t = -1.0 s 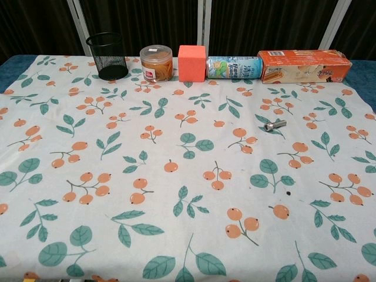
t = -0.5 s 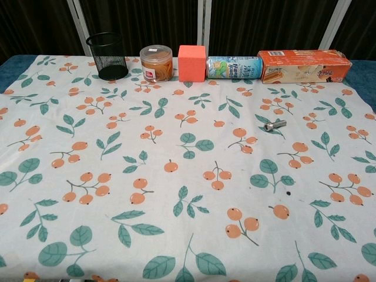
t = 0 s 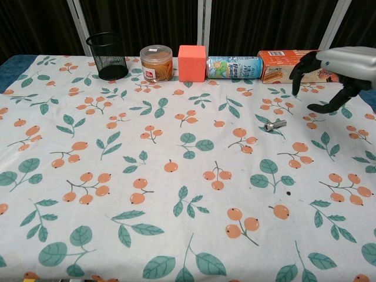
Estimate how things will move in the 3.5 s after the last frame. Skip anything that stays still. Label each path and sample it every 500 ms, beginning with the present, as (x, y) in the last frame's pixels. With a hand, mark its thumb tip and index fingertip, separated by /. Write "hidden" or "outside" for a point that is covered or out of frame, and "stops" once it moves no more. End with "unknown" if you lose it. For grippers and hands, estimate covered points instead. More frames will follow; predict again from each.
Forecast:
silver metal bolt: (275, 125) (275, 125) (276, 123) (291, 118) (305, 117) stops
five-fingered robot hand: (308, 107)/(295, 95) (287, 123)/(277, 114) (282, 123)/(277, 118) (297, 115)/(292, 111) (313, 112)/(307, 110) (312, 117)/(300, 111) (321, 109)/(298, 88) (335, 95)/(312, 56)

